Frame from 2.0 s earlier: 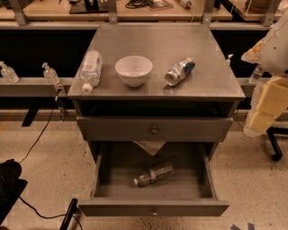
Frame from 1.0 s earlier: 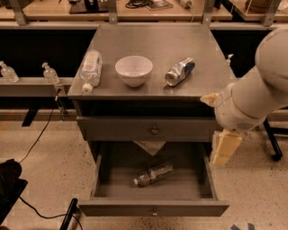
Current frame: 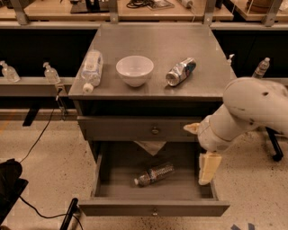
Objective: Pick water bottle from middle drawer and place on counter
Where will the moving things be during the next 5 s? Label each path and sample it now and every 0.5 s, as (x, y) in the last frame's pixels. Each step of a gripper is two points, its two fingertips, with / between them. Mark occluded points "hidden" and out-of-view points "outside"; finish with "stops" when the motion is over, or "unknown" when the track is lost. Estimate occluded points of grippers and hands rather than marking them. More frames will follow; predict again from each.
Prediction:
robot gripper with yellow fingers: (184, 128)/(202, 184) (178, 142)/(198, 195) (177, 145)/(196, 197) (162, 152)/(184, 199) (152, 157)/(174, 200) (146, 157)/(167, 198) (144, 153)/(164, 191) (144, 153)/(162, 189) (146, 161)/(158, 188) (147, 168)/(154, 185) (147, 168)/(153, 182)

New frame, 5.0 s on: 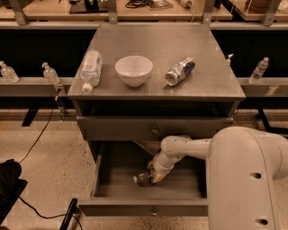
clear water bottle with red label: (153, 174) (155, 168) (173, 162) (193, 157) (200, 148) (203, 136) (204, 121) (204, 105) (207, 89) (216, 74) (221, 63)
robot gripper with yellow fingers: (147, 168)/(153, 182) (148, 161)/(155, 178) (165, 154)/(172, 173) (185, 147)/(192, 168) (192, 137)/(199, 159) (196, 125)/(201, 148) (197, 108)/(200, 134) (201, 91)/(200, 119) (207, 75)/(202, 105) (217, 59)/(211, 91) (223, 49)/(215, 80)

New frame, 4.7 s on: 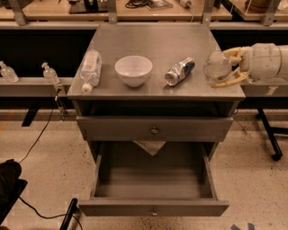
clear water bottle with red label: (218, 68) (223, 60) (226, 55) (228, 50) (227, 40) (227, 49) (228, 55) (228, 60) (226, 62) (225, 61) (221, 62)
robot gripper with yellow fingers: (219, 53)/(212, 86) (225, 46)/(216, 76) (228, 44)/(217, 69) (229, 41)/(217, 60) (230, 34)/(216, 45) (230, 43)/(216, 51) (230, 50)/(216, 57) (231, 53)/(216, 63) (229, 56)/(214, 67) (228, 54)/(213, 64) (227, 47)/(209, 67)

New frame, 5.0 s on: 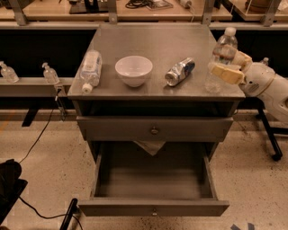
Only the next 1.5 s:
robot gripper with yellow fingers: (227, 47)/(209, 67) (231, 45)/(209, 76) (245, 38)/(219, 73) (265, 29)/(232, 65)

